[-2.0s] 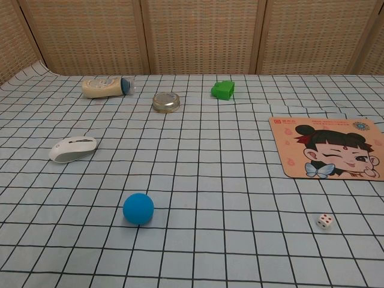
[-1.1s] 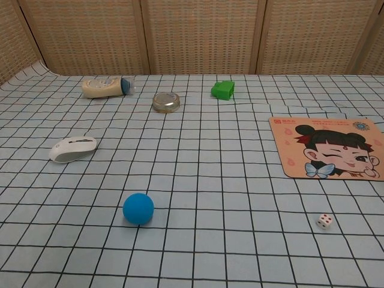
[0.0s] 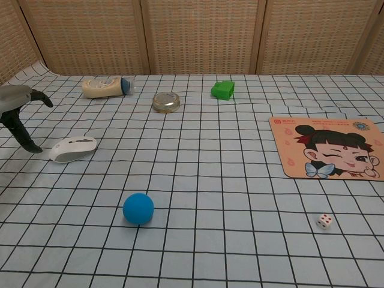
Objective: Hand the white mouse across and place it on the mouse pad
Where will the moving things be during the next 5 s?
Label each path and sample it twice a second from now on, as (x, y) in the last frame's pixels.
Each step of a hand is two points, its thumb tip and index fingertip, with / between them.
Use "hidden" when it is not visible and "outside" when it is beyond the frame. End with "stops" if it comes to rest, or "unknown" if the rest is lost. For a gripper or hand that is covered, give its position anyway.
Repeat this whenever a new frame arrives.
white computer mouse: (73, 149) (73, 149) (73, 149) (77, 142) (83, 129) (140, 121) (203, 131) (233, 152) (235, 169) stops
left robot hand: (41, 151)/(52, 107) (61, 161)/(68, 124) (63, 166)/(69, 131) (72, 158)/(78, 130) (79, 144)/(85, 117) (134, 138)/(143, 109) (193, 149)/(205, 118) (220, 169)/(234, 134) (199, 170)/(215, 117) (128, 136)/(143, 80) outside

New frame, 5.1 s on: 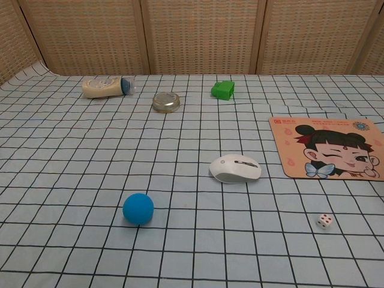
white computer mouse: (235, 169) (235, 169) (235, 169) (235, 169) (235, 169) (236, 171) (255, 153) (286, 132) (313, 128) (332, 131) (340, 138)
right robot hand: outside (337, 152)/(307, 81) (262, 172)/(238, 122) (248, 184)/(223, 139) (243, 186)/(220, 145) (242, 187)/(225, 155) (261, 167)/(244, 140) (295, 144)/(272, 122) (327, 137)/(298, 122) (348, 136)/(314, 127) (357, 142)/(315, 130)

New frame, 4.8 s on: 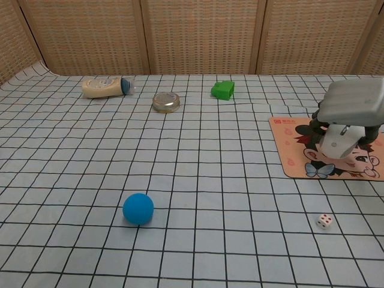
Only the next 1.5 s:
white computer mouse: (343, 137) (336, 139) (327, 143) (325, 143)
right robot hand: (359, 142)/(323, 134) (353, 141)/(302, 125) (358, 139)/(285, 116) (366, 134)/(310, 102)

